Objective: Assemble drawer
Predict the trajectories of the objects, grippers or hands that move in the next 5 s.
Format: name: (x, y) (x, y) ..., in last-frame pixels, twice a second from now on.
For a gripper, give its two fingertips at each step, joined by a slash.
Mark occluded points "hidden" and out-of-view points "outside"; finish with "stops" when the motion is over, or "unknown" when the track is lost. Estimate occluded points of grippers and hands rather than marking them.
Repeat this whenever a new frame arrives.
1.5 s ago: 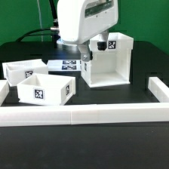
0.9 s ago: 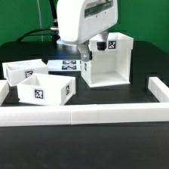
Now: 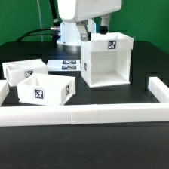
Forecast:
white drawer housing: (107, 60) (107, 60) (107, 60) (107, 60) (107, 60) (105, 60) (104, 61) (105, 63) (109, 68) (112, 74) (114, 77)
gripper: (87, 40)/(102, 34) (95, 34)/(114, 30) (103, 33)/(122, 29) (105, 36)/(126, 33) (109, 41)/(129, 38) (115, 44)/(126, 42) (120, 43)/(121, 43) (120, 43)/(121, 43) (127, 48)/(128, 47) (132, 55)/(134, 54) (135, 58)/(137, 58)

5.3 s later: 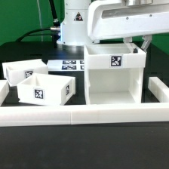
white drawer housing: (115, 77) (114, 74) (119, 72) (124, 72) (137, 74) (142, 77) (144, 80) stops
gripper: (137, 57)/(139, 57) (140, 58)/(142, 57) (142, 56)/(143, 56) (140, 55)/(142, 55) (145, 57)/(146, 57) (149, 64)/(150, 64) (152, 67)/(153, 68) (149, 64)/(159, 68) (133, 43)/(157, 42) (130, 40)/(157, 37) (106, 40)/(138, 35)

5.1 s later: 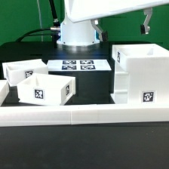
white drawer with knob: (46, 90) (46, 90) (46, 90) (46, 90) (46, 90) (46, 90) (46, 90) (47, 88) (48, 86) (48, 83) (49, 83)
gripper: (108, 40)/(140, 34) (80, 43)/(110, 38) (48, 60)/(76, 58) (48, 68)/(76, 67) (51, 77)/(78, 76) (53, 86)/(80, 86) (55, 93)/(82, 94) (64, 93)/(74, 93) (69, 93)/(71, 93) (72, 87)/(73, 87) (72, 81)/(74, 81)

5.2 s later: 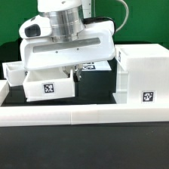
white drawer with knob: (49, 83) (54, 87) (57, 88) (68, 90) (78, 91) (87, 91) (94, 92) (100, 93) (101, 93) stops
gripper: (72, 81)/(74, 81) (67, 83)/(68, 82) (65, 83)/(67, 82) (71, 85)/(71, 84) (72, 87)/(72, 86) (79, 87)/(79, 87) (86, 90)/(86, 89) (88, 90)/(88, 89) (91, 90)/(90, 90) stops

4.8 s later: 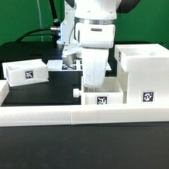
white drawer with knob: (102, 93) (102, 93) (104, 94) (104, 94) (105, 94) (104, 94) (103, 94) (106, 94) (109, 94) stops
gripper: (91, 91)/(90, 90) (90, 91)/(90, 90) (92, 91)/(92, 91) (93, 92)/(93, 91) (92, 92)/(92, 91) (92, 92)/(92, 92) (91, 92)/(90, 91) (93, 92)/(93, 91) (97, 91)/(96, 91) (96, 91)/(96, 91) (96, 94)/(94, 84)

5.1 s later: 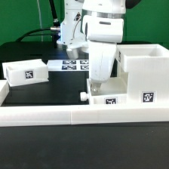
white drawer with knob: (109, 95) (109, 95) (109, 95) (109, 95) (110, 95) (110, 95) (123, 95) (139, 94) stops
gripper: (95, 91)/(94, 81) (76, 79)/(76, 69) (61, 88)/(62, 77) (60, 97)/(61, 84) (79, 101)/(78, 89) (80, 101)/(78, 89) (97, 102)/(93, 89) (117, 100)/(110, 87) (98, 98)/(94, 86) (65, 78)/(67, 69) (54, 66)/(59, 59)

